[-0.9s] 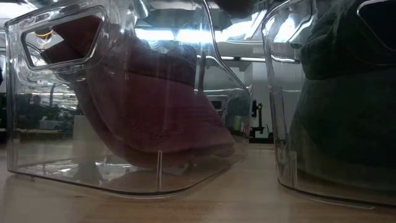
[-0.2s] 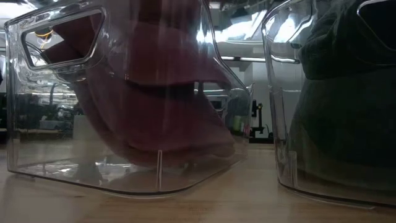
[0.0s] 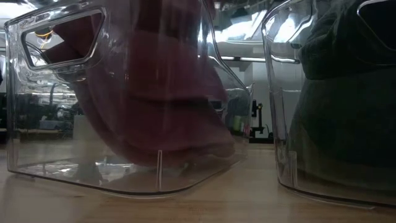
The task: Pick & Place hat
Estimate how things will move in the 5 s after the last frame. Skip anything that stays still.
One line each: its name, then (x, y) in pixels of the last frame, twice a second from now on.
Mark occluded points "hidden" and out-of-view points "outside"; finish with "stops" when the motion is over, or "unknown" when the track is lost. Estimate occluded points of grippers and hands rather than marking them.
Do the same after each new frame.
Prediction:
maroon baseball cap: (160, 51) (153, 68) (151, 72) (148, 76) stops

